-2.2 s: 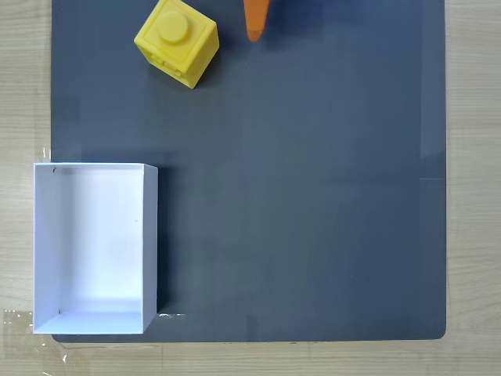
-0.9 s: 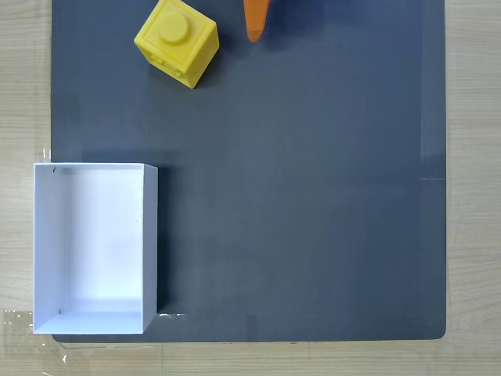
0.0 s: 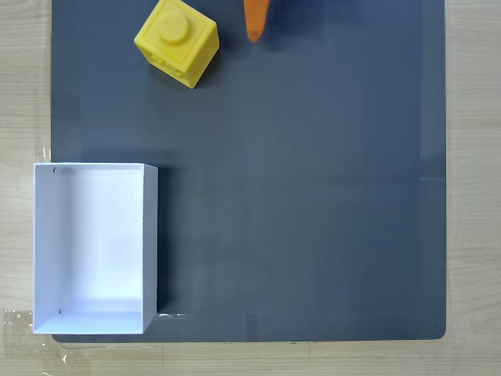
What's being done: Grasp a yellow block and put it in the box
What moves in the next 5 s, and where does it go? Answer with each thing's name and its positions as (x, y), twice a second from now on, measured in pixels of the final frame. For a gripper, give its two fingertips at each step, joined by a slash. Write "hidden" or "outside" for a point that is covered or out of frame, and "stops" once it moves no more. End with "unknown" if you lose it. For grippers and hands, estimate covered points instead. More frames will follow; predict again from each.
yellow block: (177, 43) (177, 43) (177, 43) (177, 43) (177, 43) (177, 43) (177, 43) (178, 43) (182, 43) (178, 45) (199, 50)
gripper: (254, 37)/(255, 39) (255, 38)/(255, 40) (262, 77)/(263, 78) (255, 49)/(255, 53) (188, 35)/(188, 46) (163, 30)/(194, 100) (150, 14)/(212, 48) (150, 33)/(209, 62) (161, 53)/(206, 72) (160, 55)/(189, 66) (177, 43)/(211, 50)

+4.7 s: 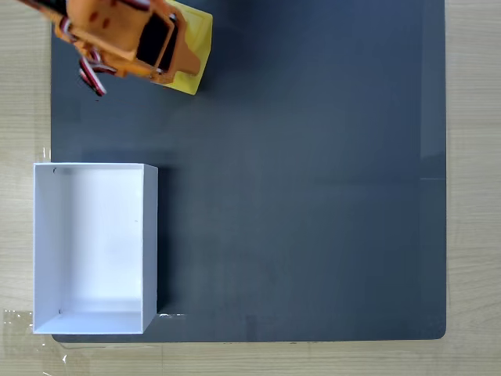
yellow block: (175, 47) (214, 52) (136, 180) (64, 233) (59, 235) (88, 209) (104, 208) stops
gripper: (158, 54)/(186, 65) (204, 52)/(242, 55) (155, 182)/(206, 188) (14, 238)/(51, 253) (36, 226)/(67, 242) (45, 231)/(106, 265) (71, 231)/(143, 277) (168, 82)/(169, 83) outside (252, 5)/(252, 5) (256, 26)/(256, 26)

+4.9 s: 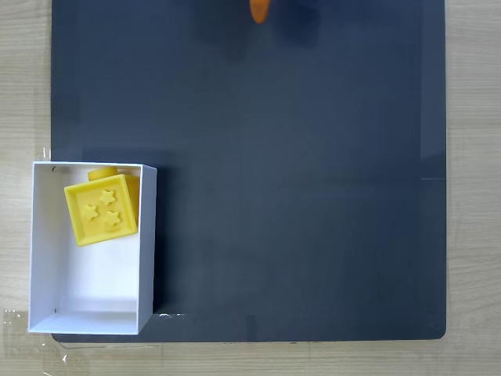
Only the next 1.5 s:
gripper: (260, 21)/(260, 22) (256, 38)/(256, 38) stops

